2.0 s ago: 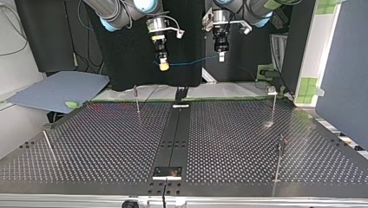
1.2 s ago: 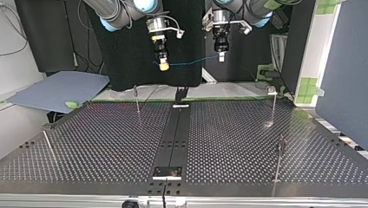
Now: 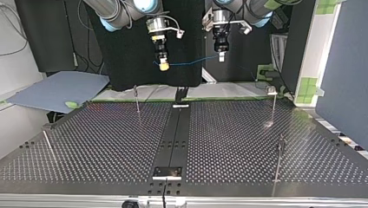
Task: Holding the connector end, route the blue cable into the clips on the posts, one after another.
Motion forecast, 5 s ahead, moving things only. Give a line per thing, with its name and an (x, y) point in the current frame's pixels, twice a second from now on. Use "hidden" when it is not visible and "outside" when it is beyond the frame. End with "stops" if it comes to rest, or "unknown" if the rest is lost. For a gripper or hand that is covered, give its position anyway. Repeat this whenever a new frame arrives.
blue cable: (197, 61) (197, 61) (197, 61) (197, 60) (198, 57) (198, 55) (198, 55) (199, 56) (200, 57) (203, 62) (209, 70)
robot's left gripper: (221, 60) (221, 60) (221, 60) (221, 60) (222, 56) (222, 56) (222, 56) (220, 54) (226, 52) (233, 57) (237, 73)
robot's right gripper: (165, 66) (165, 66) (165, 66) (165, 66) (166, 61) (166, 59) (166, 59) (165, 63) (170, 64) (170, 68) (170, 78)

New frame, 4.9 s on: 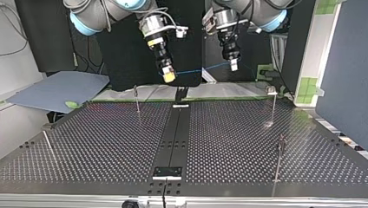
blue cable: (207, 68) (217, 79) (229, 87) (237, 101) (244, 114) (250, 121) (252, 122) (254, 122) (253, 128) (252, 131) (251, 138)
robot's left gripper: (235, 70) (249, 84) (267, 95) (274, 106) (297, 128) (301, 134) (298, 134) (300, 138) (302, 146) (301, 153) (311, 165)
robot's right gripper: (170, 77) (178, 84) (192, 89) (199, 97) (198, 118) (207, 122) (217, 122) (216, 125) (214, 129) (216, 134) (209, 139)

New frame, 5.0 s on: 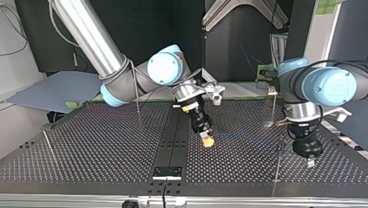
blue cable: (251, 138) (247, 142) (247, 144) (248, 145) (248, 146) (248, 146) (253, 147) stops
robot's left gripper: (311, 165) (306, 164) (308, 168) (305, 168) (297, 159) (289, 140) (286, 123) (291, 123) (290, 118) (289, 122) (288, 128)
robot's right gripper: (209, 139) (202, 147) (200, 150) (200, 150) (201, 149) (201, 149) (202, 148) (201, 148) (199, 149) stops

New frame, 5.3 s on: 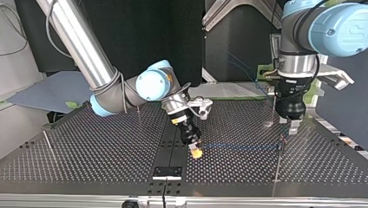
blue cable: (253, 147) (253, 146) (251, 147) (248, 147) (247, 147) (246, 146) (246, 146) (247, 146) (249, 144) (252, 142) (252, 138)
robot's left gripper: (289, 126) (291, 126) (283, 127) (266, 138) (260, 147) (263, 156) (265, 157) (266, 156) (263, 155) (243, 146) (232, 139)
robot's right gripper: (198, 149) (198, 149) (198, 149) (201, 149) (201, 149) (201, 149) (201, 149) (201, 149) (201, 149) (198, 142) (192, 132)

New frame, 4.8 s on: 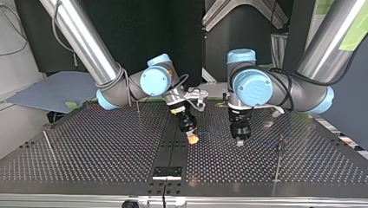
blue cable: (253, 140) (250, 134) (249, 132) (250, 134) (248, 132) (248, 131) (247, 129) (243, 124) (239, 122) (236, 118) (233, 116)
robot's left gripper: (240, 143) (221, 132) (216, 125) (205, 118) (197, 108) (194, 102) (194, 99) (194, 90) (185, 84) (175, 77) (171, 75)
robot's right gripper: (194, 135) (188, 125) (180, 117) (177, 109) (174, 102) (169, 94) (164, 87) (157, 84) (152, 76) (146, 70) (137, 69)

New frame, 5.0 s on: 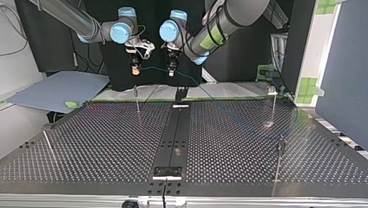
blue cable: (233, 116) (230, 113) (228, 115) (228, 113) (227, 111) (226, 111) (225, 110) (223, 109) (221, 107) stops
robot's left gripper: (171, 75) (170, 69) (160, 73) (159, 79) (151, 76) (149, 77) (150, 77) (144, 80) (145, 81) (142, 87) (145, 89)
robot's right gripper: (137, 69) (132, 70) (131, 70) (126, 73) (125, 74) (122, 75) (120, 76) (117, 79) (115, 82) (114, 82) (113, 86)

